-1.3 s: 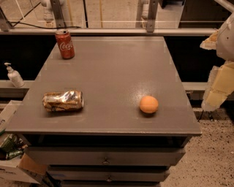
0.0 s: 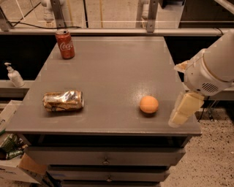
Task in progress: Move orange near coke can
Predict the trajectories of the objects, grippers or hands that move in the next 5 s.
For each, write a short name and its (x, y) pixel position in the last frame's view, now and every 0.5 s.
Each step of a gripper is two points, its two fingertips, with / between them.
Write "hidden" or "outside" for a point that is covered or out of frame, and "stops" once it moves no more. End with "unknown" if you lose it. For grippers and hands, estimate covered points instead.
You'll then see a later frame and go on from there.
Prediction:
orange: (149, 104) (149, 104) (149, 104) (148, 104) (146, 101) (141, 93) (135, 85) (135, 86) (127, 83) (115, 73) (103, 63)
robot gripper: (173, 125)/(175, 68) (160, 125)/(165, 73) (149, 127)/(156, 77) (142, 122)/(148, 87) (139, 111)/(143, 93) (134, 103)/(138, 86) (128, 95)/(132, 78) (127, 96)/(132, 78) (119, 92)/(124, 76) (107, 80)/(112, 66) (95, 68)/(100, 56)

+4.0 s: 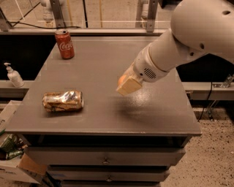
orange: (127, 83) (115, 73) (103, 63) (92, 55) (83, 52) (80, 53) (75, 54) (73, 54) (72, 55) (70, 57) (65, 60)
robot gripper: (119, 92)/(124, 76) (107, 80)/(112, 66) (95, 68)/(100, 56) (83, 59)/(89, 49) (73, 55)/(80, 46) (70, 55)/(77, 47) (67, 56)/(73, 48) (64, 56)/(70, 48) (63, 56)/(69, 48) (58, 59)/(73, 46) (54, 62)/(76, 43)

